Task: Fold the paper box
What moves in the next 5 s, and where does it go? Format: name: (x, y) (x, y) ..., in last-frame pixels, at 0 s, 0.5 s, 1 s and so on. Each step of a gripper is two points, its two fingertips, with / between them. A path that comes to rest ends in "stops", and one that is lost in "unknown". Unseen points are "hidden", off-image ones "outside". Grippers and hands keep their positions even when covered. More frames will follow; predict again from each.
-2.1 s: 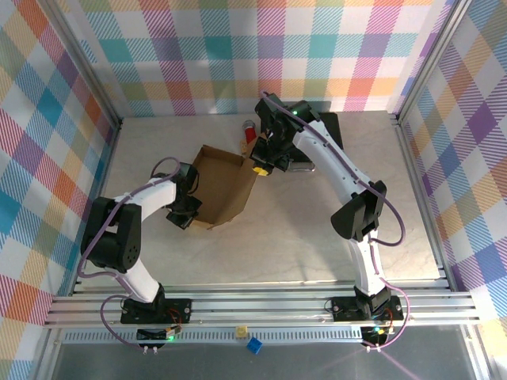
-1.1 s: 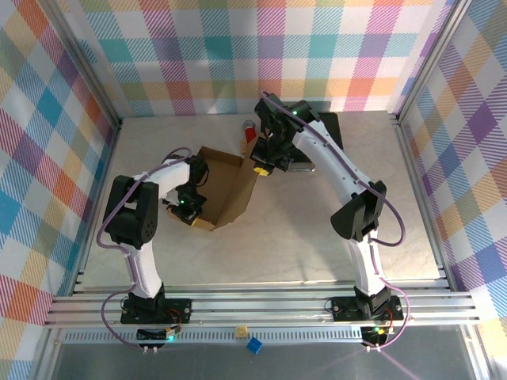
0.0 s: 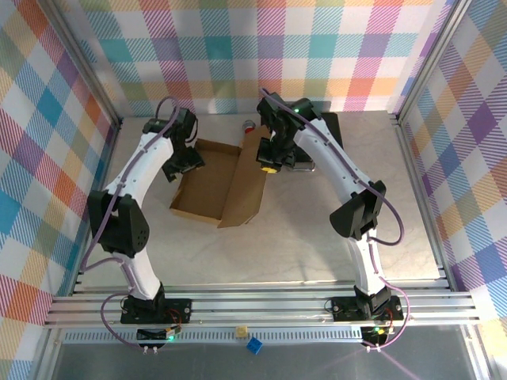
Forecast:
brown cardboard box: (223, 180) (229, 183) (237, 180) (259, 167) (260, 172) (252, 187) (246, 189) (240, 187) (241, 189) stops
robot's left gripper: (177, 178)/(195, 169) (179, 181)/(197, 179) (183, 188)/(201, 180) (183, 154)/(199, 144) (177, 158)/(192, 147) (152, 180)/(165, 165) (173, 179)/(179, 157) (173, 177)/(178, 156) (183, 173)/(187, 153) (190, 184)/(193, 162) (199, 181)/(199, 160)
robot's right gripper: (268, 169)/(268, 169) (273, 171)/(273, 171) (278, 162)/(278, 162) (294, 148)/(294, 148) (286, 141)/(286, 141) (261, 152)/(261, 152) (243, 153)/(243, 153) (242, 153)/(242, 153) (239, 155)/(239, 155) stops

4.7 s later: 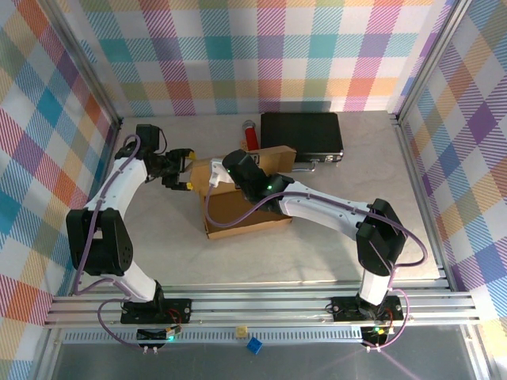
robot's left gripper: (193, 183)/(195, 161) (199, 178)/(199, 160) (200, 172)/(200, 164) (203, 169)/(203, 169) (204, 171)/(204, 171) (203, 170)/(203, 170) (204, 169)/(204, 169) (204, 162)/(204, 162) stops
robot's right gripper: (241, 157)/(241, 157) (240, 160)/(240, 160) (241, 160)/(241, 159) (242, 162)/(242, 162) (240, 174)/(245, 155) (298, 113)/(327, 109) (303, 151)/(315, 162) (289, 150)/(300, 163) (294, 140)/(306, 153) (282, 151)/(293, 164) (280, 156)/(288, 166)

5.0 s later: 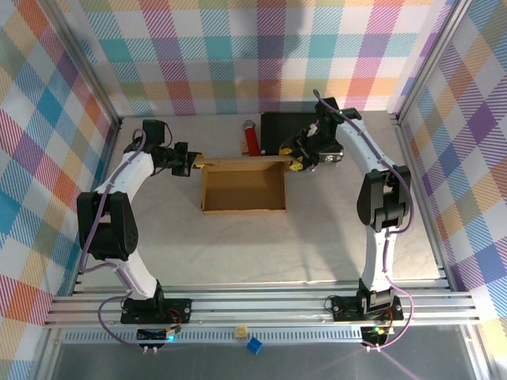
brown cardboard box: (244, 185) (246, 182) (244, 188) (243, 196) (244, 199) (244, 202) (245, 205) stops
robot's left gripper: (204, 162)/(204, 162) (204, 160)/(204, 160) (205, 163)/(205, 163) (203, 178)/(205, 169) (194, 196)/(199, 188) (191, 208)/(196, 202) (179, 214)/(192, 202) (194, 215)/(207, 206) (198, 216)/(205, 211) (190, 200)/(200, 194) (195, 204)/(202, 201)
robot's right gripper: (280, 156)/(288, 166) (279, 151)/(285, 160) (280, 162)/(285, 169) (279, 178)/(285, 182) (279, 188)/(285, 191) (282, 199)/(288, 201) (283, 205)/(290, 206) stops

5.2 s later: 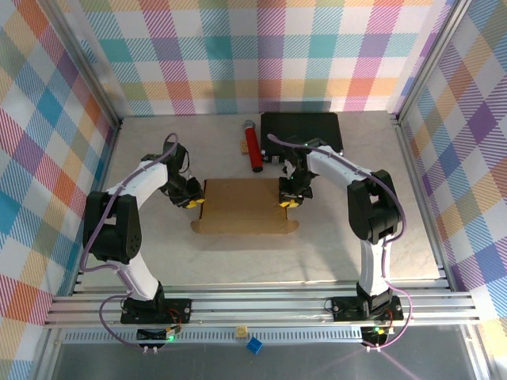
brown cardboard box: (244, 207) (245, 207) (242, 205) (242, 205) (242, 205) (246, 203) (250, 200) (253, 200) (255, 198) (257, 199) (260, 202)
robot's left gripper: (197, 204)/(201, 202) (195, 205)/(204, 201) (198, 206)/(202, 205) (201, 207)/(202, 206) (198, 208)/(201, 207) (203, 209)/(203, 209) (205, 207)/(205, 207) (207, 207)/(207, 207) (208, 206)/(208, 206) (191, 186)/(205, 182) (200, 176)/(217, 182)
robot's right gripper: (284, 205)/(288, 206) (284, 205)/(287, 206) (282, 203)/(286, 203) (282, 203)/(286, 203) (282, 202)/(286, 203) (276, 194)/(291, 198) (288, 173)/(303, 189) (284, 191)/(296, 212) (284, 188)/(291, 204) (286, 181)/(291, 194) (288, 184)/(294, 200)

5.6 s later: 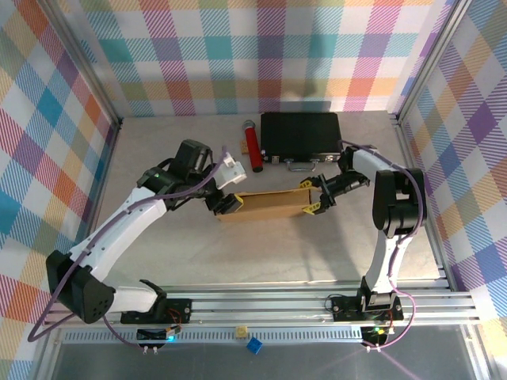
robot's left gripper: (231, 181)/(240, 201) (238, 186)/(245, 214) (244, 189)/(249, 214) (244, 196)/(247, 210) (244, 198)/(247, 212) (242, 200)/(245, 214) (242, 200)/(245, 214) (242, 199)/(245, 214) (241, 199)/(245, 214) stops
robot's right gripper: (298, 195)/(304, 210) (299, 193)/(305, 207) (299, 193)/(305, 207) (298, 191)/(305, 207) (313, 163)/(324, 184) (327, 150)/(338, 154) (311, 169)/(319, 162) (312, 186)/(318, 177) (311, 189)/(315, 183) (311, 187)/(313, 183) (310, 181)/(310, 181)

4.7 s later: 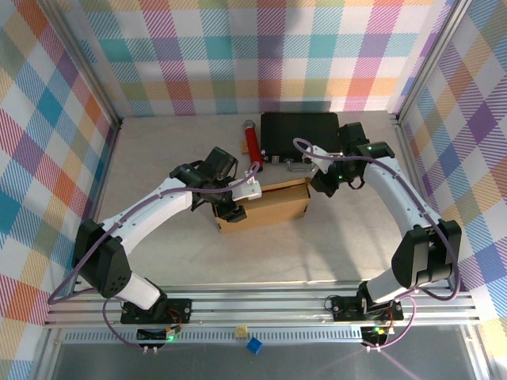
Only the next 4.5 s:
brown cardboard box: (262, 205) (261, 204) (260, 203) (259, 202) (257, 202) (256, 202) (255, 199) (253, 198) (251, 201) (250, 206)
robot's left gripper: (240, 198)/(245, 214) (239, 195)/(245, 213) (239, 192)/(246, 210) (239, 192)/(246, 210) (240, 191)/(247, 208) (239, 191)/(247, 207) (239, 188)/(247, 204) (238, 187)/(246, 200) (231, 181)/(246, 196) (192, 174)/(206, 176)
robot's right gripper: (311, 185)/(311, 185) (308, 182)/(308, 182) (307, 181)/(307, 181) (305, 183)/(305, 183) (303, 181)/(303, 181) (302, 185)/(302, 185) (300, 182)/(300, 182) (299, 180)/(299, 180) (296, 182)/(296, 182) (294, 181)/(294, 181)

